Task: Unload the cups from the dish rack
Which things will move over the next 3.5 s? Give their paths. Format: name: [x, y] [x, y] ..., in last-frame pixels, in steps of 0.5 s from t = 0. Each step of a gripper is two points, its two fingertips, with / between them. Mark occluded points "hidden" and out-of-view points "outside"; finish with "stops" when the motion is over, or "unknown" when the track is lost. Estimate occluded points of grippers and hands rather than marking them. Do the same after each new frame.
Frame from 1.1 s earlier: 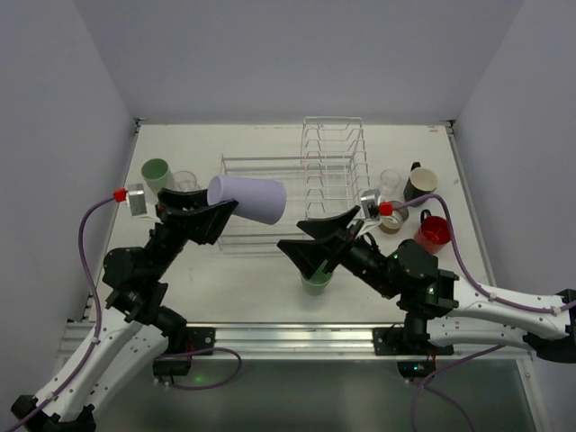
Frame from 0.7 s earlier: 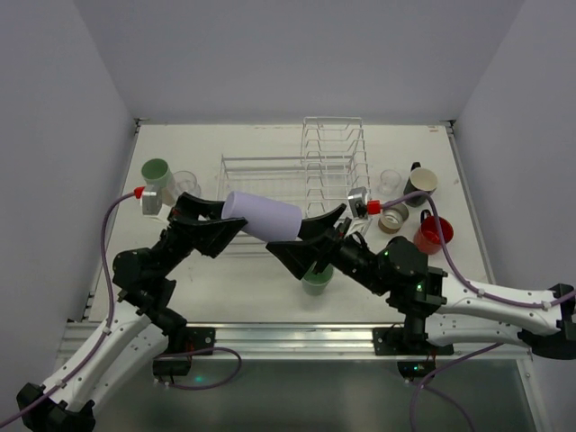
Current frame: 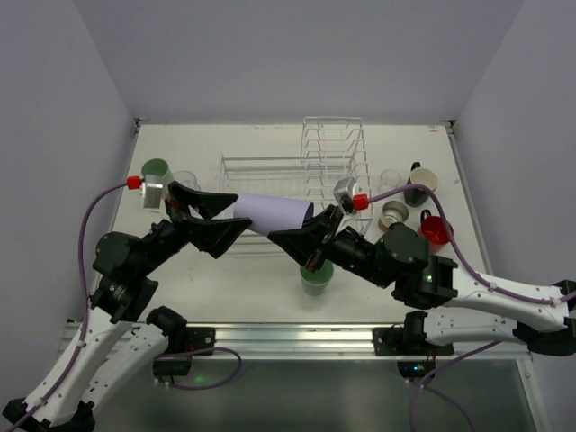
lavender plastic cup: [274, 215] [304, 239] [315, 253] [317, 257] [317, 267] stops
robot's left gripper: [238, 196]/[250, 217] [183, 206]/[215, 214] [176, 217]/[209, 223] [175, 217]/[208, 223] [175, 217]/[208, 223] [175, 217]/[209, 223] [182, 210]/[214, 220] [144, 167]/[180, 186]
robot's right gripper: [270, 233]/[271, 232] [303, 254]/[304, 253] [308, 267]/[309, 266] [310, 271]/[311, 269] [314, 277]/[315, 276] [304, 279]/[312, 268] [308, 250]/[336, 223] [393, 209]/[415, 193]

